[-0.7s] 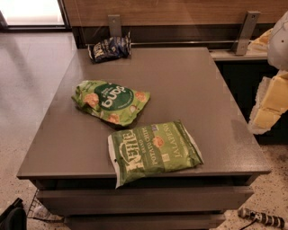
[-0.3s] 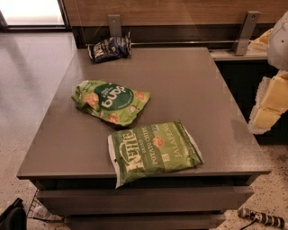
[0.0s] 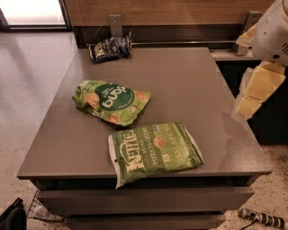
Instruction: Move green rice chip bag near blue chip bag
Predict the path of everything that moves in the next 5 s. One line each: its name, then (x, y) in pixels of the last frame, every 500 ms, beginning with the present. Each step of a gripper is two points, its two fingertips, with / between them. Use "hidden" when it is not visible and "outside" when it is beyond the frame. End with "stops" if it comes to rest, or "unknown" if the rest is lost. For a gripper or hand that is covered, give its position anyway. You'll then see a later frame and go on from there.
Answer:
green Dang rice chip bag: (111, 102) (111, 102) (111, 102) (111, 102) (111, 102) (111, 102) (111, 101) (110, 99) (109, 99) (110, 93) (123, 75)
robot gripper with yellow fingers: (238, 117)/(237, 42) (188, 102)/(196, 42) (155, 99)/(169, 45) (131, 102)/(148, 51) (106, 104)/(126, 57) (101, 114)/(122, 69) (100, 115)/(117, 81) (101, 113)/(113, 92) (102, 112)/(111, 96) (104, 105)/(112, 91) (117, 86)/(125, 72)

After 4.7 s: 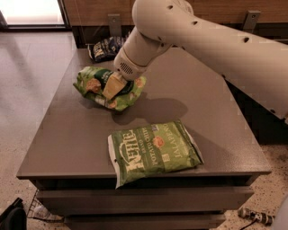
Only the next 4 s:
green Dang rice chip bag: (110, 88) (129, 69) (148, 51) (163, 35) (171, 26) (166, 30) (162, 33) stops
robot gripper with yellow fingers: (106, 98)/(114, 84) (123, 79)/(131, 66) (141, 60)/(148, 47) (155, 44)/(162, 32) (161, 35)/(167, 23) (157, 38)/(163, 27) (153, 40)/(159, 30) (153, 42)/(158, 31) (153, 43)/(158, 32)

